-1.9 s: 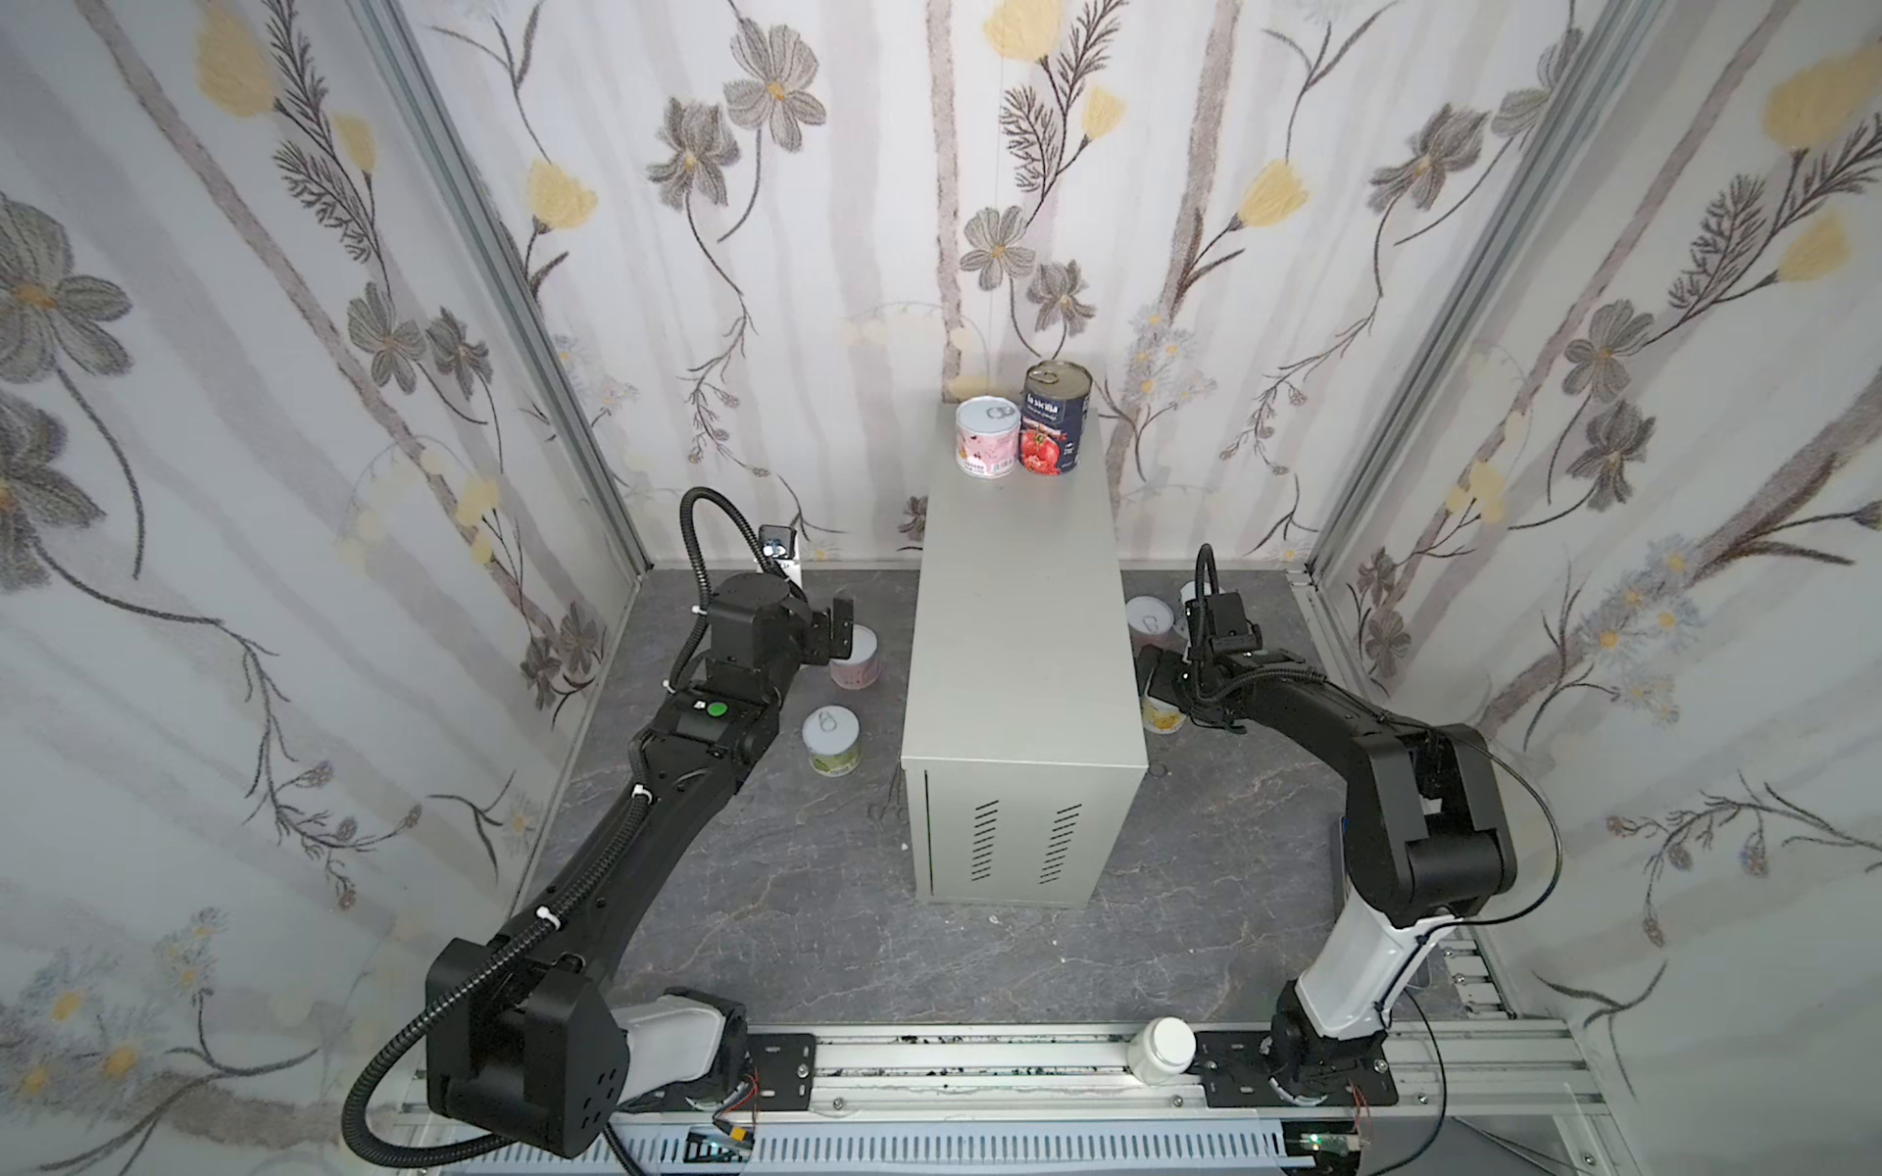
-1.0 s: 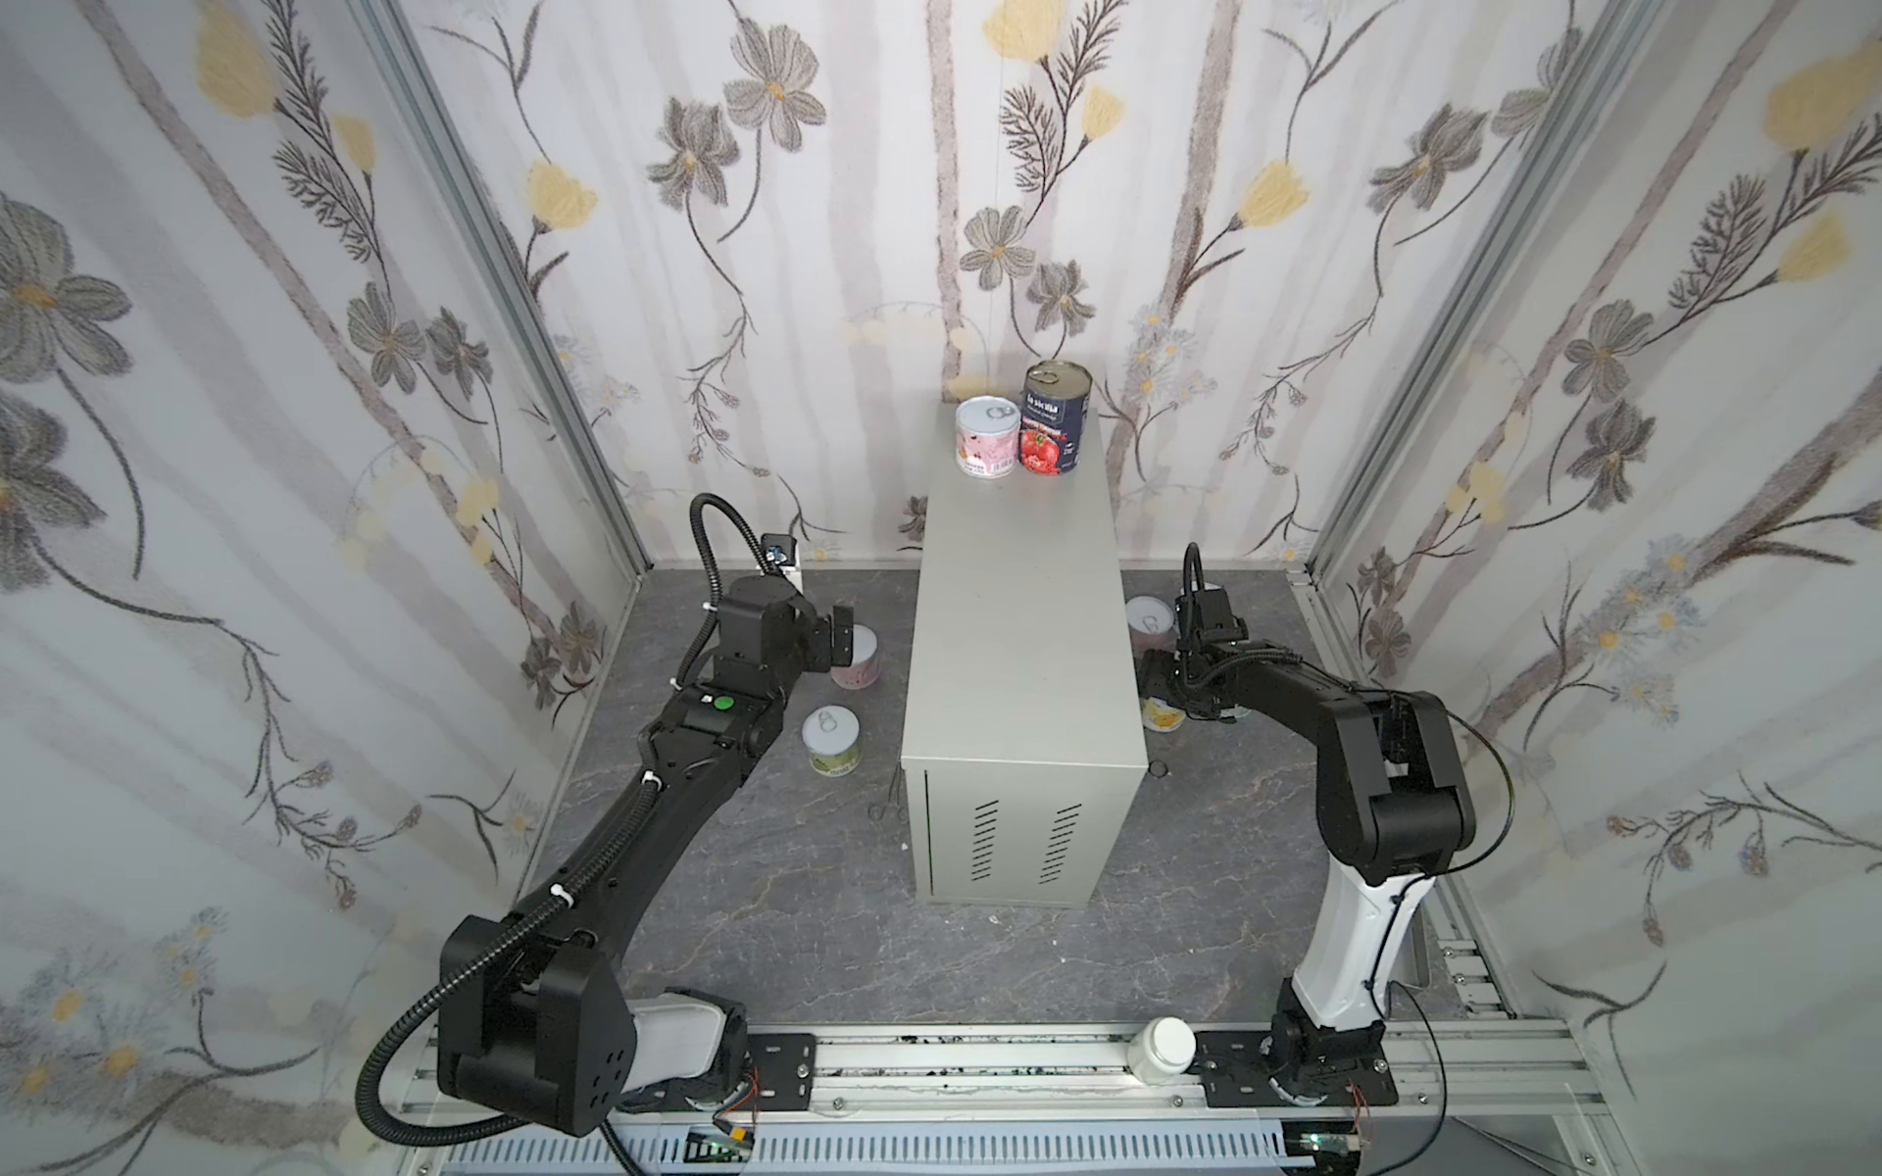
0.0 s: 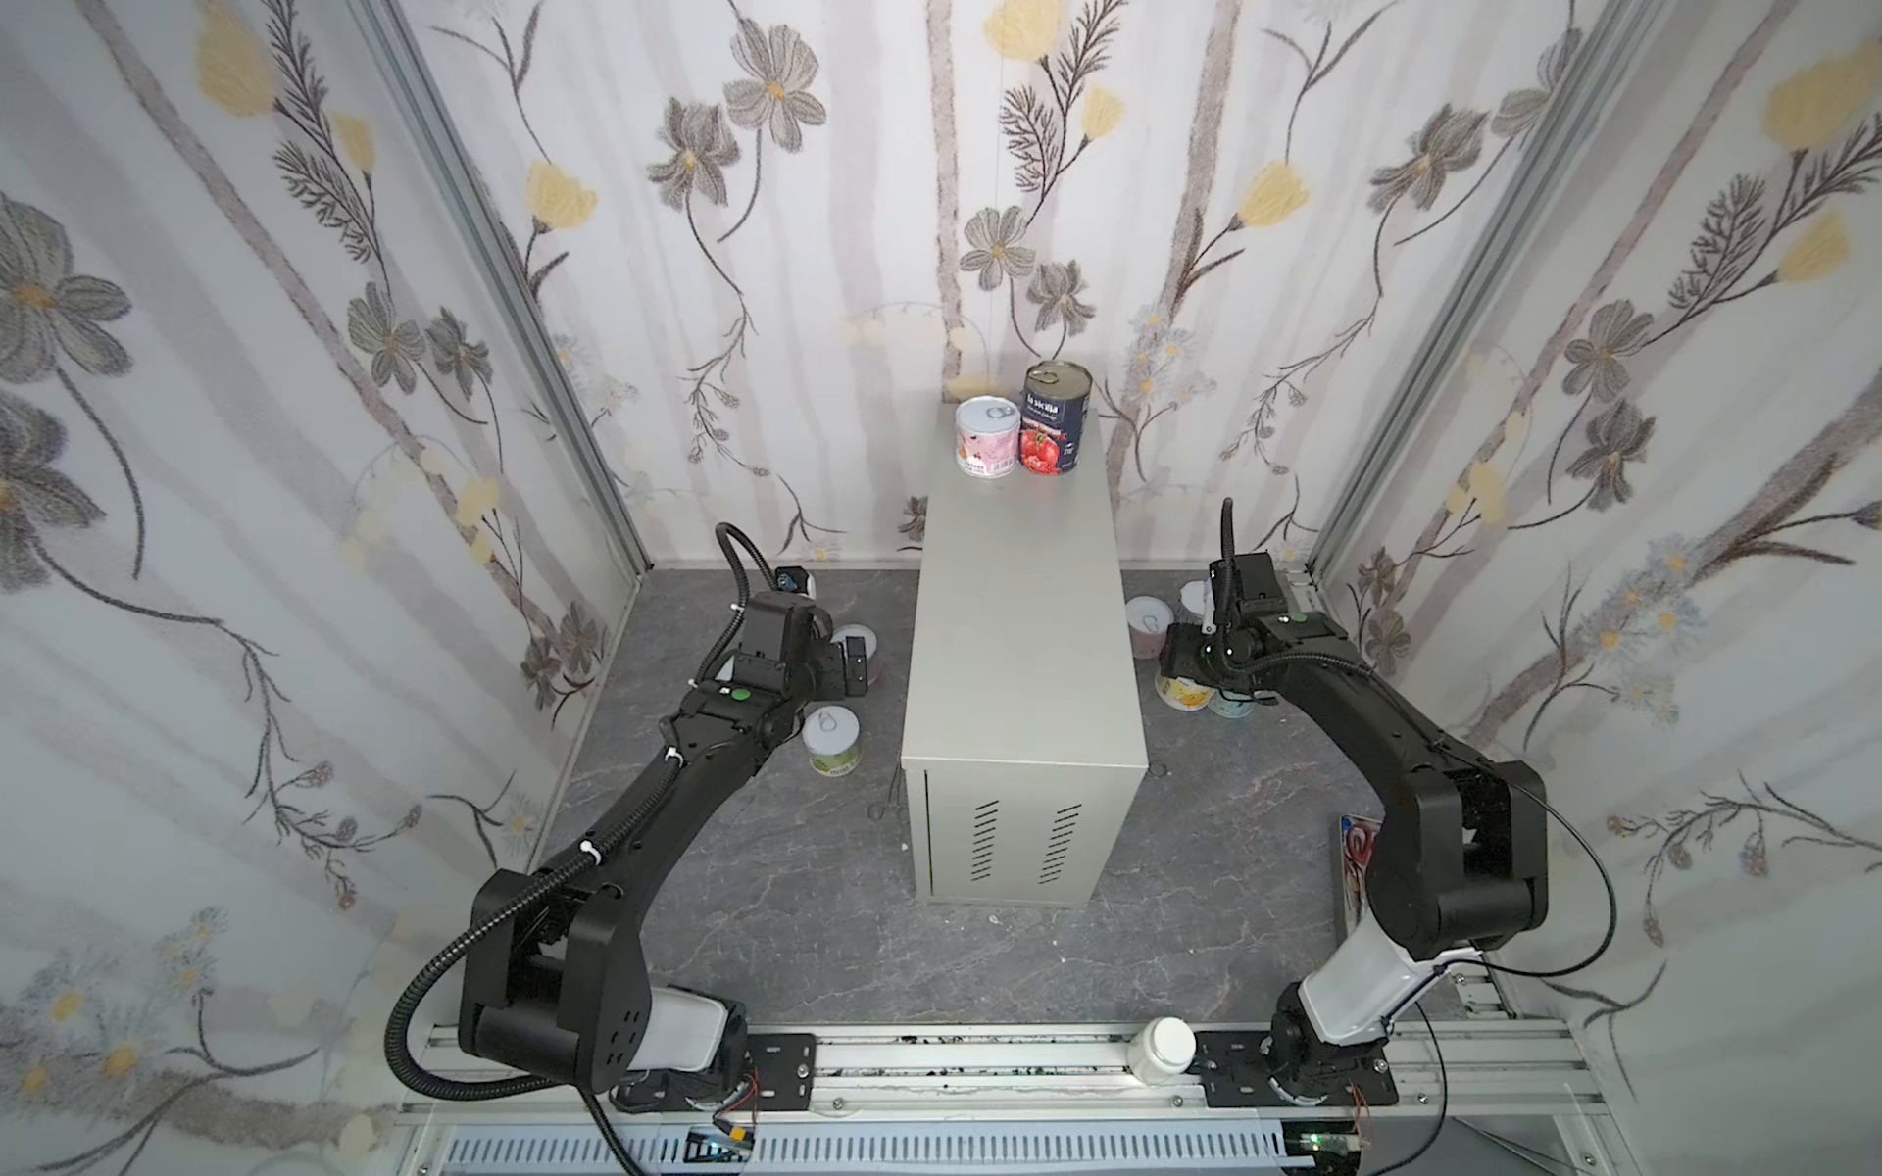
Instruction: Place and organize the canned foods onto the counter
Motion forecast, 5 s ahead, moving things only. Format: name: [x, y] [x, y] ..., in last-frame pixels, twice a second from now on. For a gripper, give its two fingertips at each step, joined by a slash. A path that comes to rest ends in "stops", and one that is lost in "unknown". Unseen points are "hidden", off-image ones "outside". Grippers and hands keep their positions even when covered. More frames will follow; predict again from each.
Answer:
yellow can with white lid: [1185, 679] [1159, 627] [1133, 575] [1105, 543] [1073, 541] [1076, 550] [1079, 546] [1080, 543] [1082, 541] [1074, 530] [1061, 512]
robot's left gripper: [784, 655]/[859, 652] [790, 665]/[864, 664] [793, 674]/[865, 674] [787, 680]/[861, 681] [783, 681]/[857, 682] [782, 686]/[856, 687] [779, 689]/[854, 691] [781, 690]/[855, 692] [779, 691]/[854, 693] [777, 704]/[852, 705] [776, 708]/[851, 709]
robot's right gripper: [1167, 657]/[1216, 667] [1208, 552]/[1267, 554] [1163, 523]/[1223, 516] [1080, 531]/[1137, 517] [1051, 528]/[1108, 513] [1041, 537]/[1104, 518] [1040, 554]/[1116, 523] [1065, 600]/[1135, 567] [1062, 578]/[1123, 553] [1056, 558]/[1107, 539] [1042, 535]/[1090, 518]

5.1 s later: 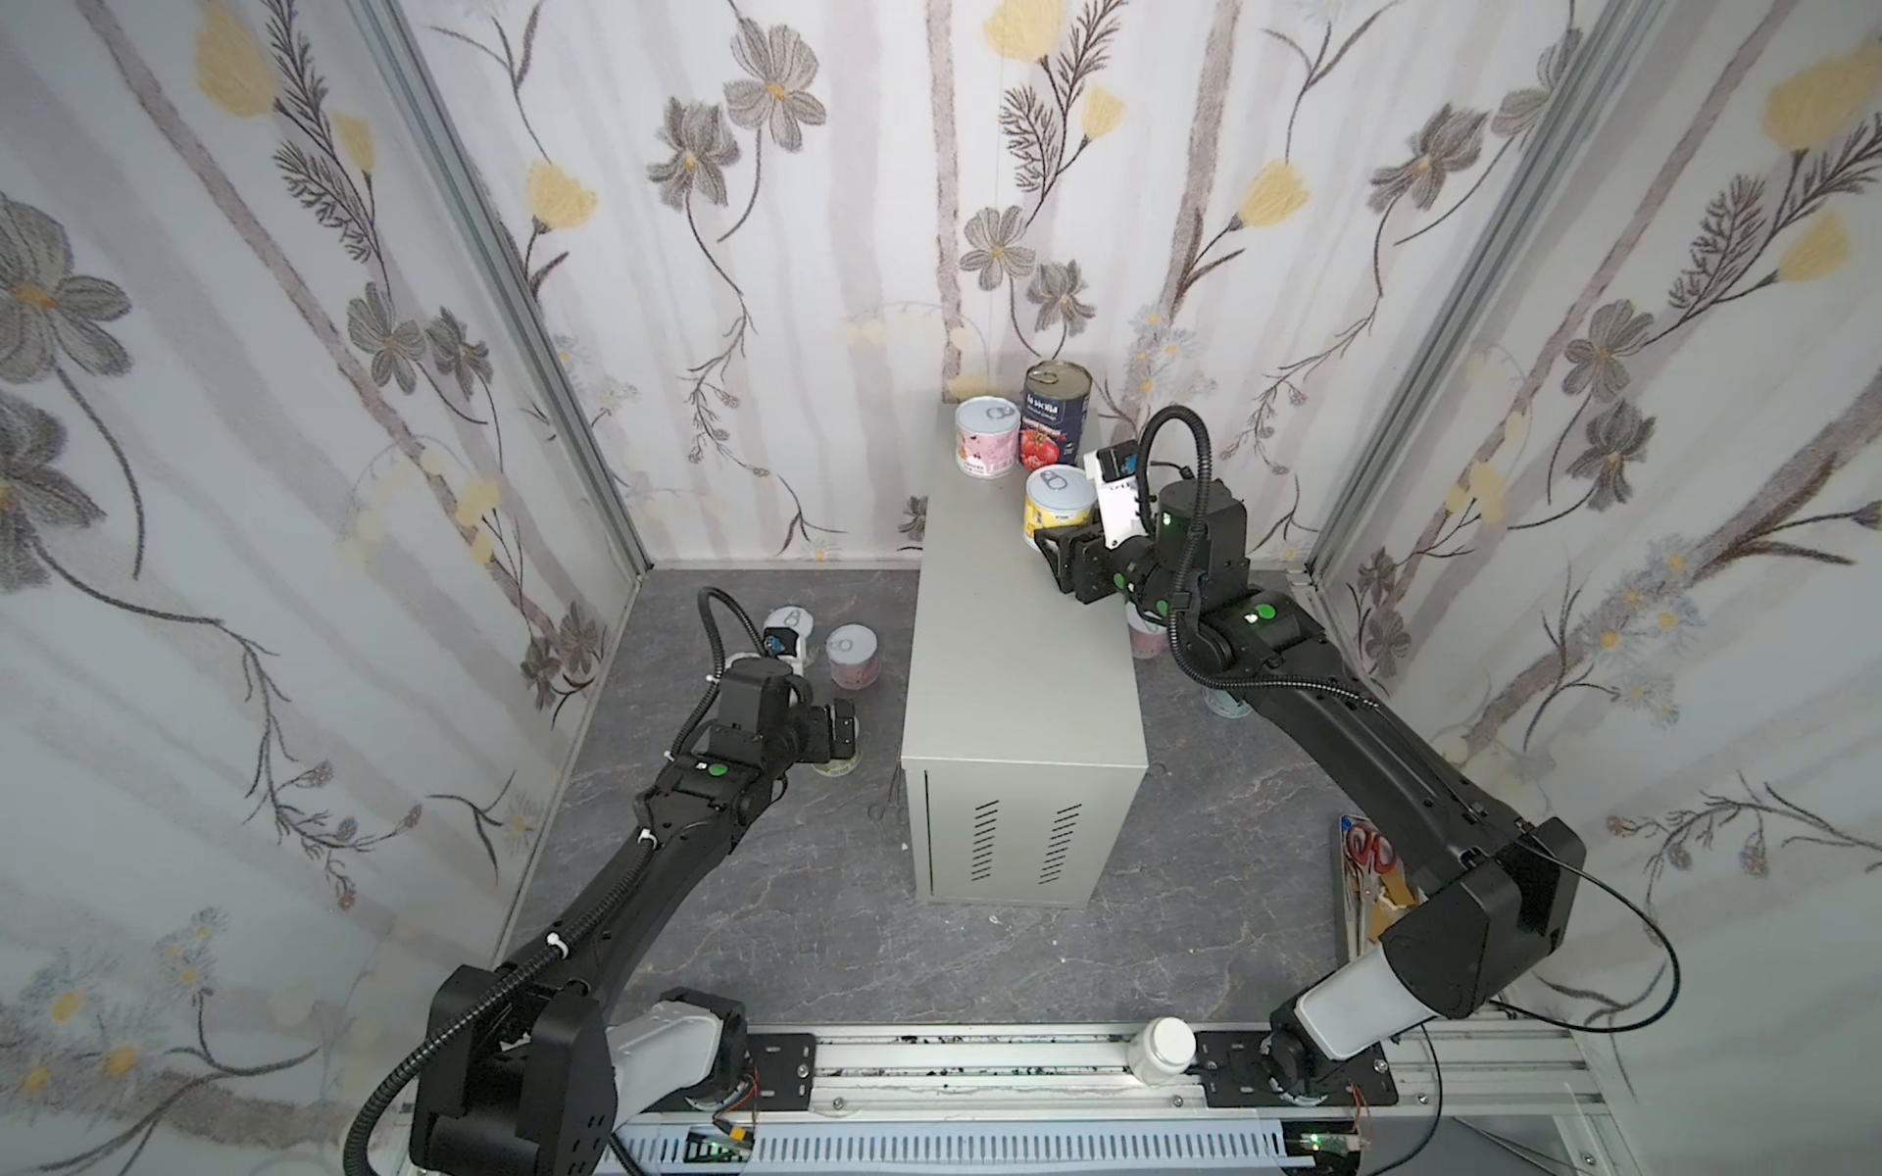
robot's left gripper: [776, 708]/[851, 709] [774, 708]/[849, 709] [772, 706]/[847, 707] [771, 705]/[846, 706] [771, 705]/[847, 706] [779, 719]/[852, 715] [790, 726]/[860, 718] [802, 734]/[869, 724] stops
robot's right gripper: [1041, 533]/[1089, 516] [1044, 525]/[1092, 509] [1038, 514]/[1086, 499] [1037, 509]/[1084, 495] [1037, 508]/[1084, 493] [1031, 512]/[1087, 493] [1043, 530]/[1105, 509] [1070, 559]/[1138, 536] [1087, 569]/[1157, 545] [1100, 569]/[1172, 547] [1108, 565]/[1180, 544]

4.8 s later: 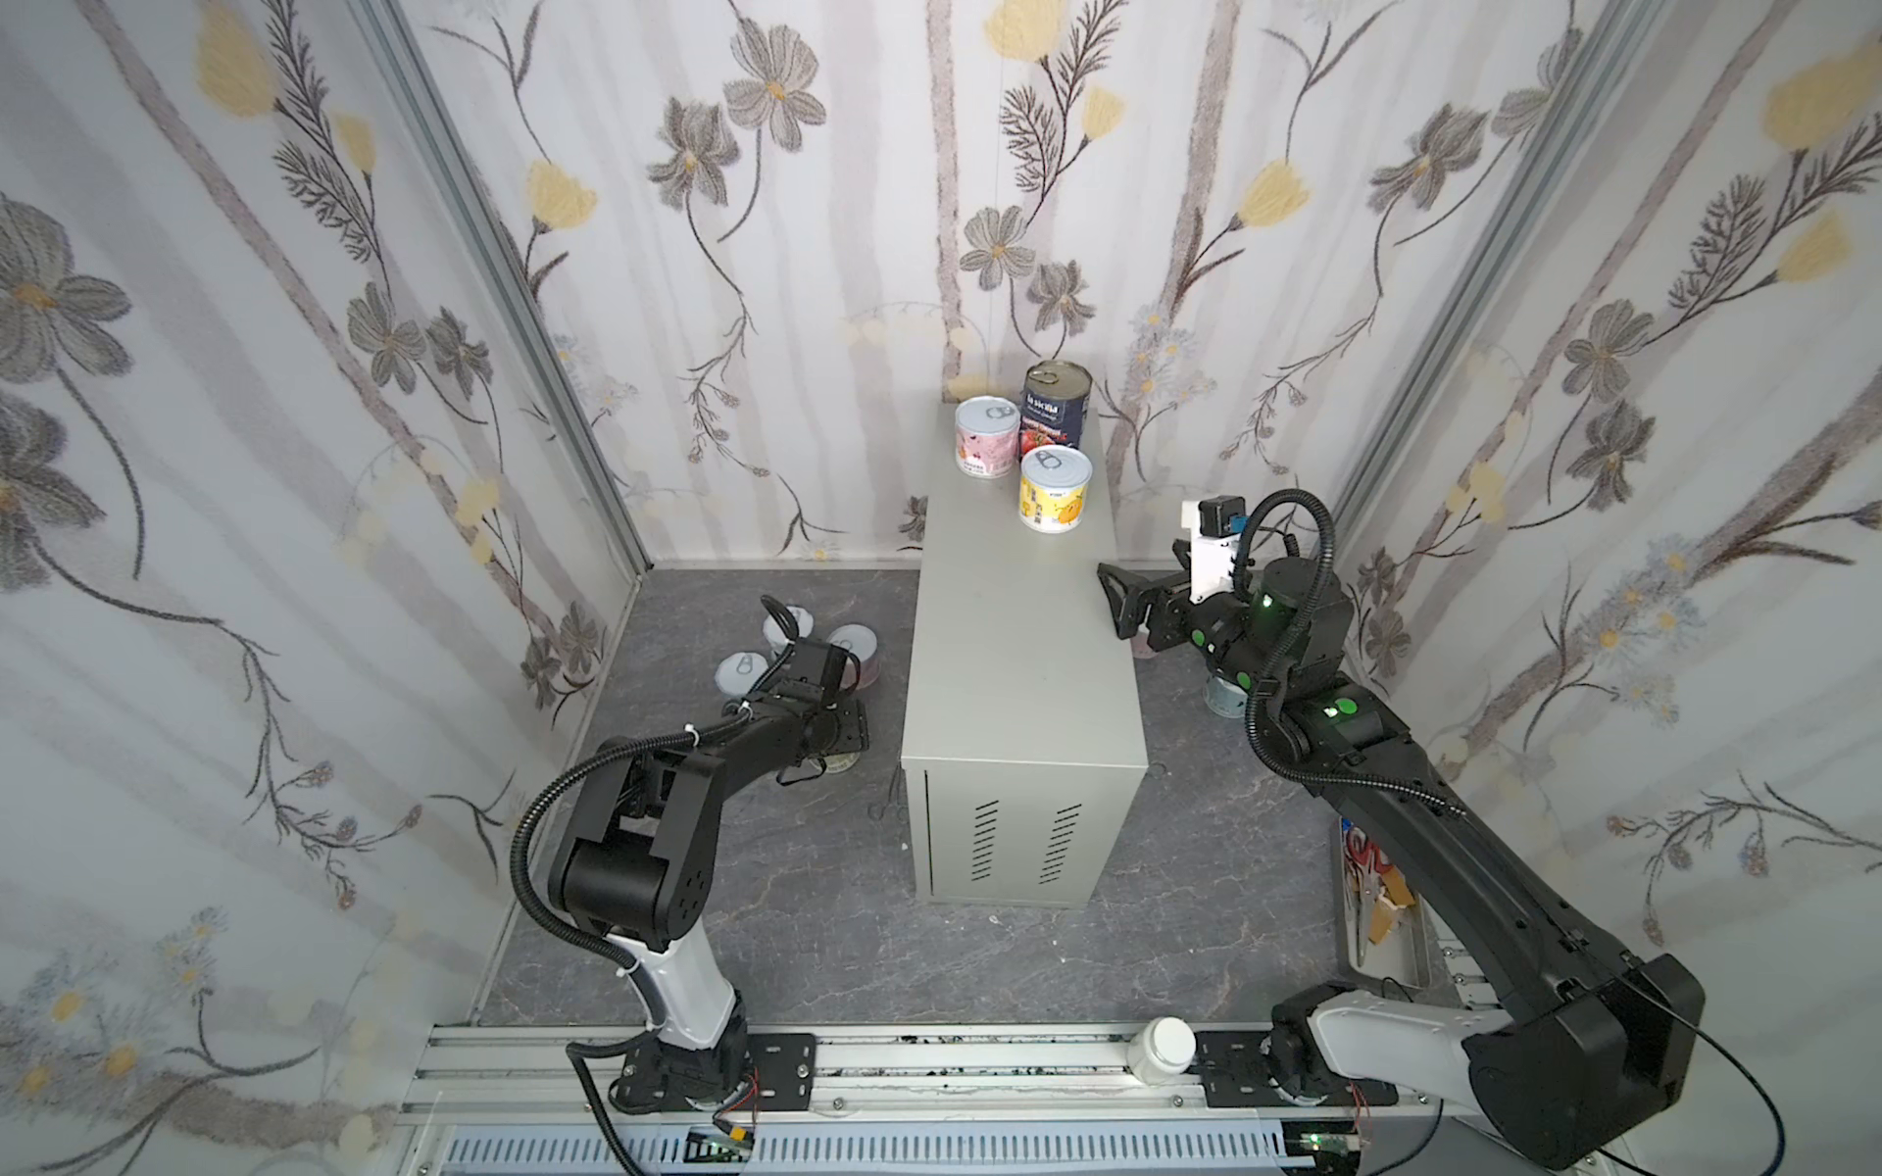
green can with white lid: [832, 738] [826, 691] hidden hidden hidden [948, 514] [960, 513] stops
robot's left gripper: [810, 737]/[857, 730] [798, 684]/[849, 678] [782, 575]/[840, 570] [826, 524]/[885, 524] [889, 489]/[948, 495] [926, 494]/[984, 505] [940, 493]/[999, 505] [948, 490]/[1010, 502] [945, 479]/[1021, 494] [922, 425]/[1004, 448] [876, 501]/[941, 532]
robot's right gripper: [1102, 568]/[1174, 547] [1121, 554]/[1194, 534] [1123, 541]/[1194, 518] [1110, 545]/[1178, 511] [1102, 548]/[1168, 512] [1099, 549]/[1165, 511] [1096, 553]/[1161, 515] [1096, 557]/[1163, 519] [1096, 558]/[1162, 520] [1078, 555]/[1142, 513] [1058, 542]/[1125, 507]

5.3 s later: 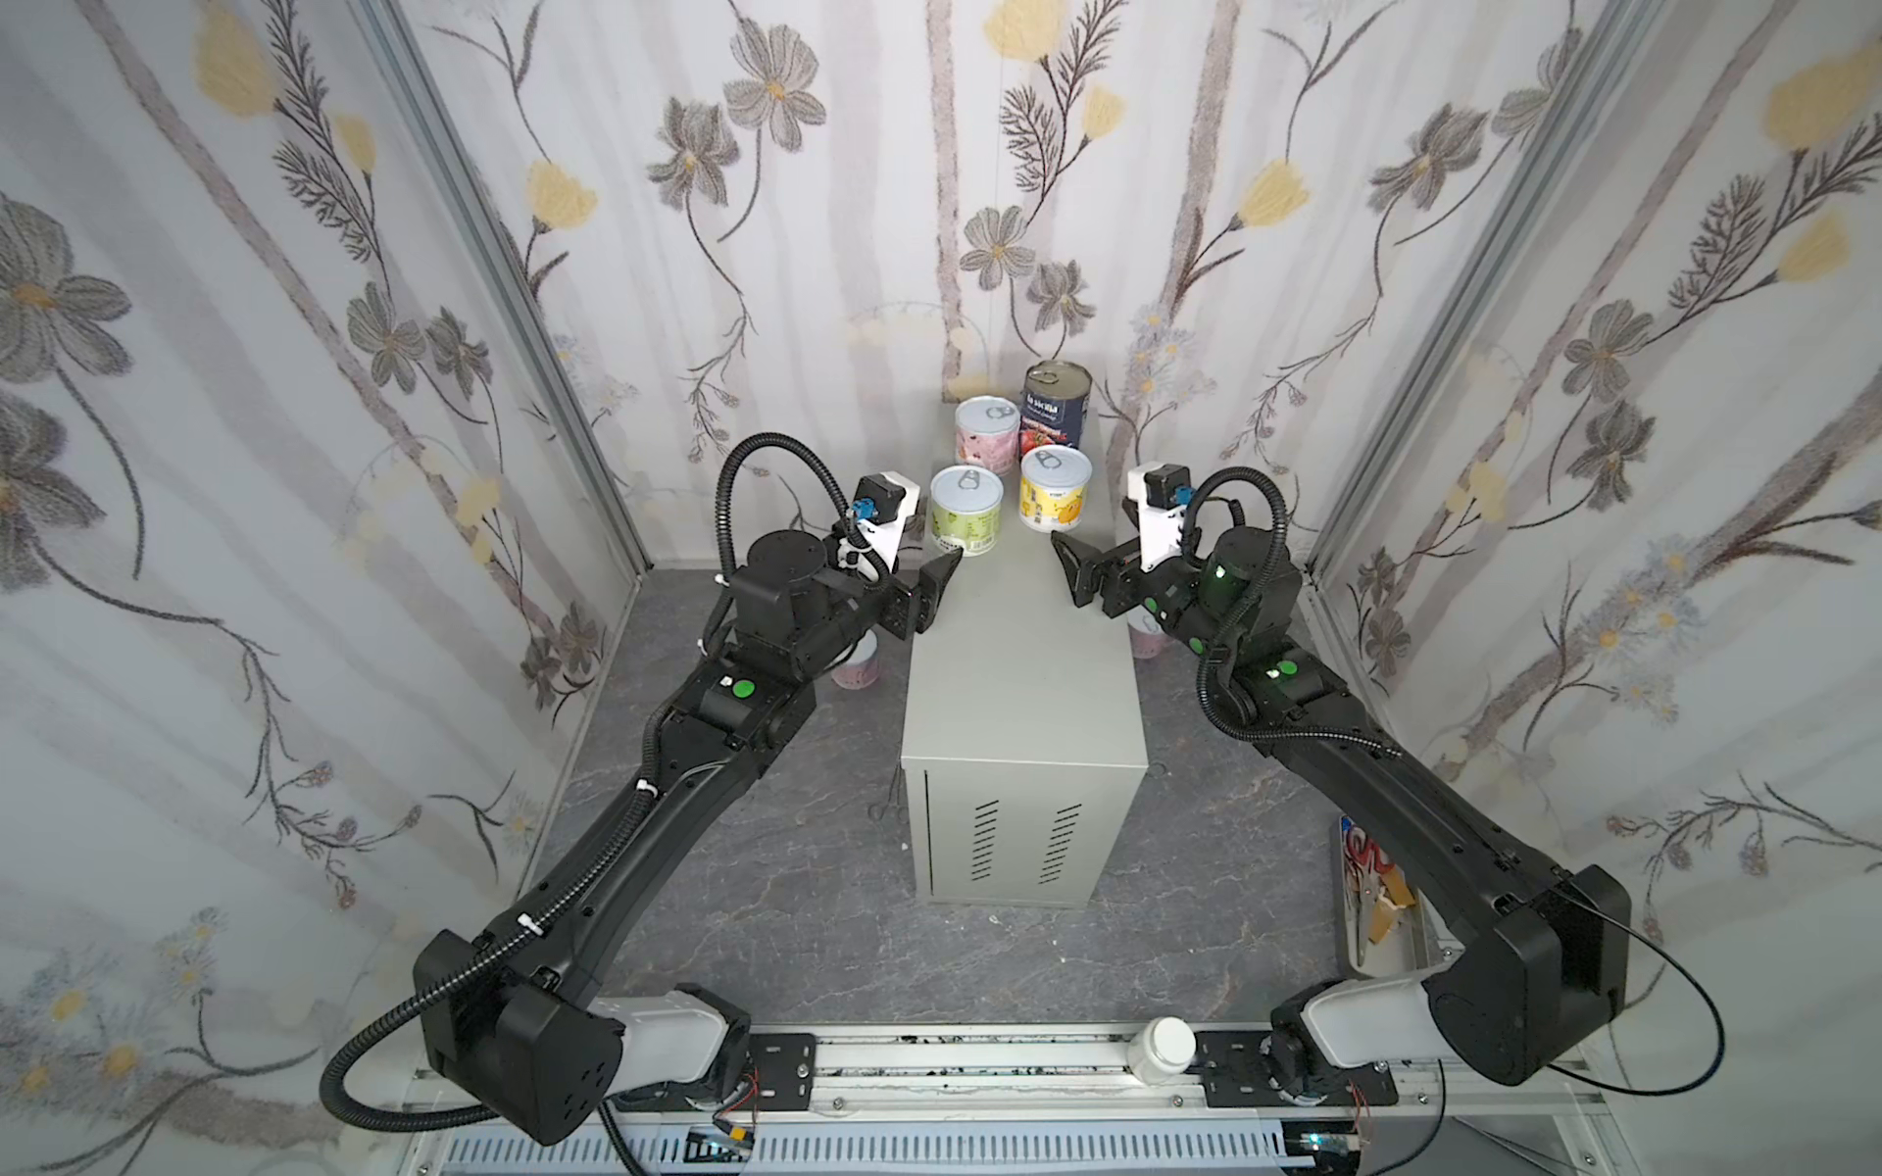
green can with white lid: [965, 509] [968, 509] [974, 502] [981, 495] [984, 489] stops
robot's left gripper: [903, 519]/[957, 551] [926, 519]/[973, 550] [936, 504]/[978, 530] [943, 494]/[983, 519] [946, 485]/[986, 510] stops
robot's right gripper: [1053, 535]/[1121, 504] [1044, 528]/[1112, 498] [1035, 521]/[1101, 492] [1032, 514]/[1094, 487] [1029, 507]/[1088, 481] [1030, 503]/[1084, 479] [1029, 497]/[1082, 475] stops

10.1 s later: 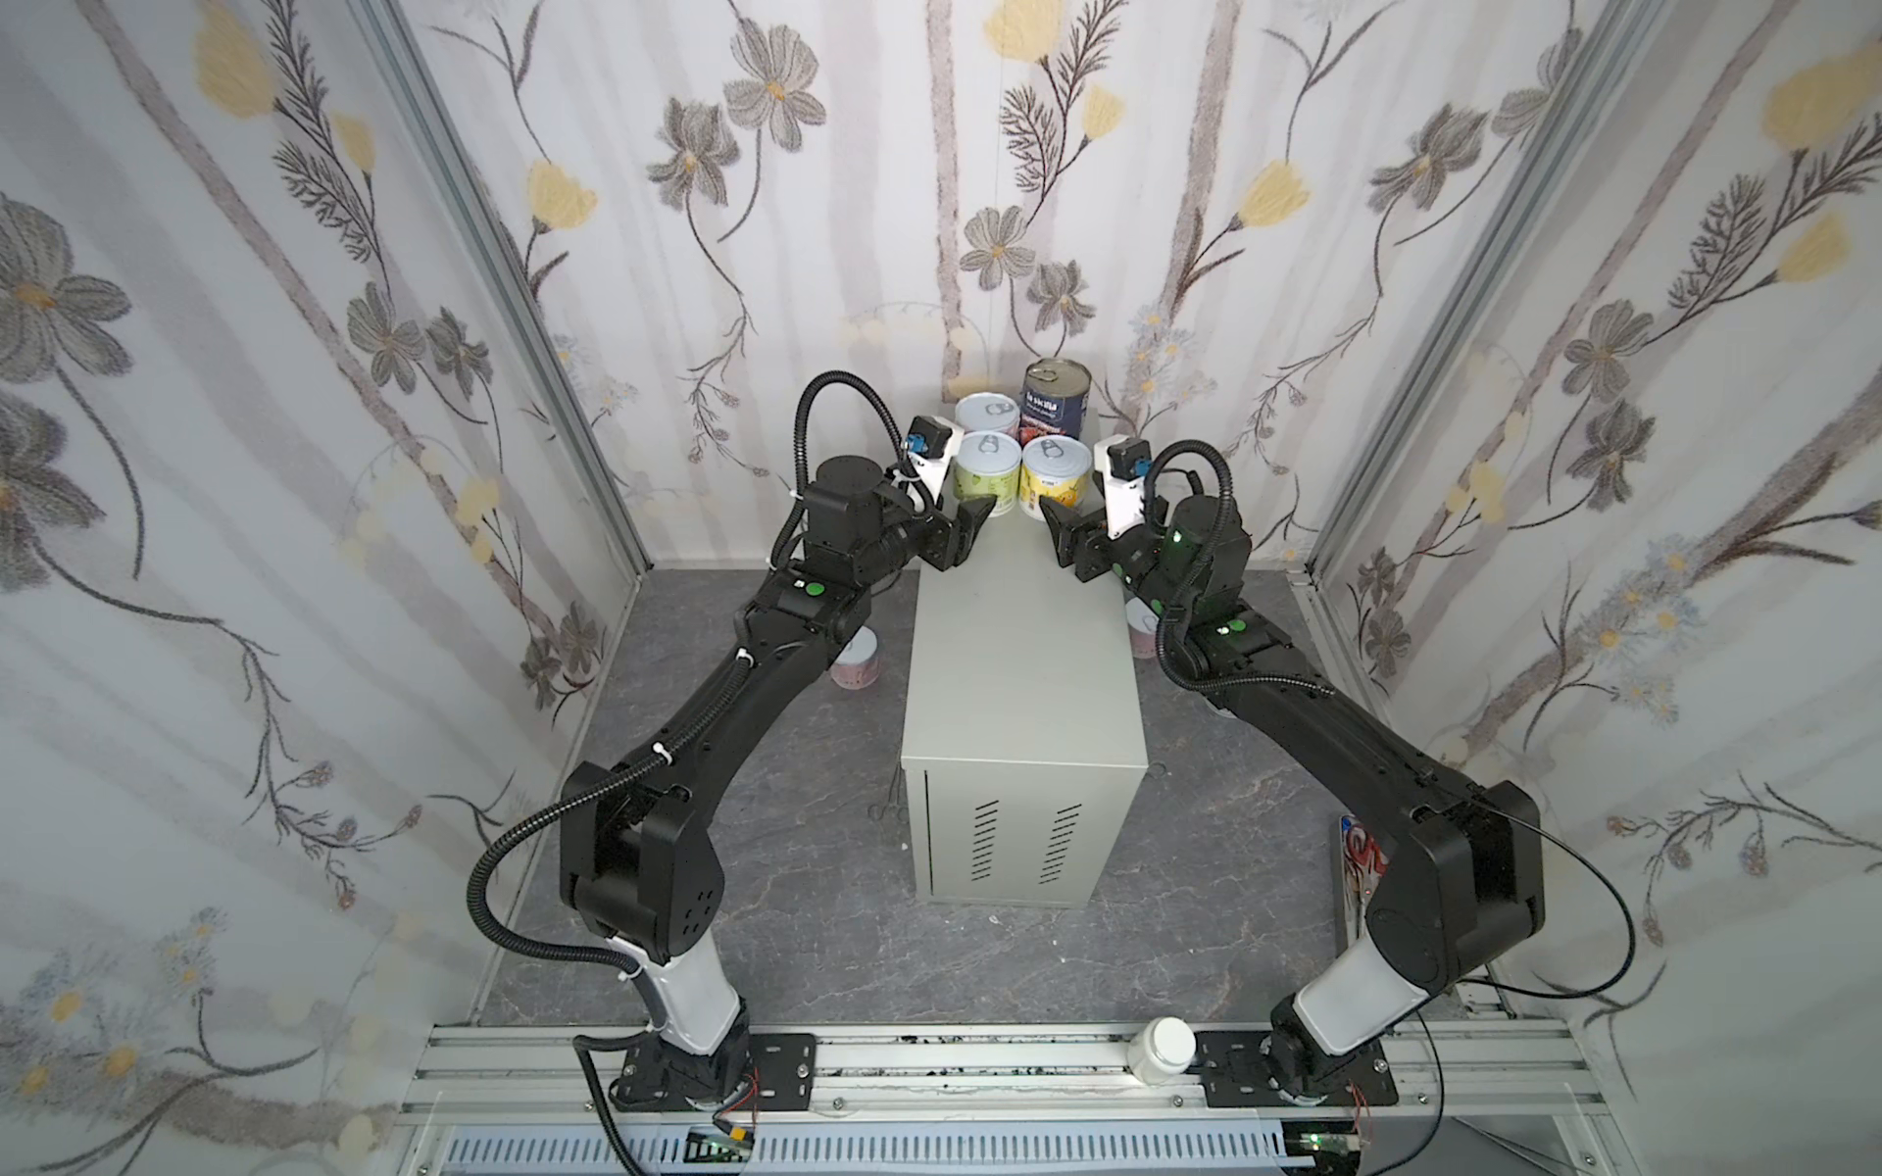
robot's left gripper: [948, 471]/[992, 498] [953, 466]/[996, 493] [954, 465]/[997, 492] [956, 464]/[997, 490] [956, 464]/[998, 490] [955, 465]/[998, 492] [951, 462]/[999, 493] [896, 444]/[972, 485] [813, 439]/[900, 464] [763, 469]/[851, 483] [751, 491]/[838, 501]
robot's right gripper: [1042, 500]/[1093, 476] [1041, 497]/[1089, 474] [1039, 493]/[1086, 471] [1040, 493]/[1087, 471] [1041, 492]/[1087, 471] [1040, 491]/[1086, 470] [1038, 499]/[1097, 470] [1099, 505]/[1180, 474] [1246, 556]/[1327, 572] [1234, 621]/[1298, 652] [1214, 649]/[1275, 677]

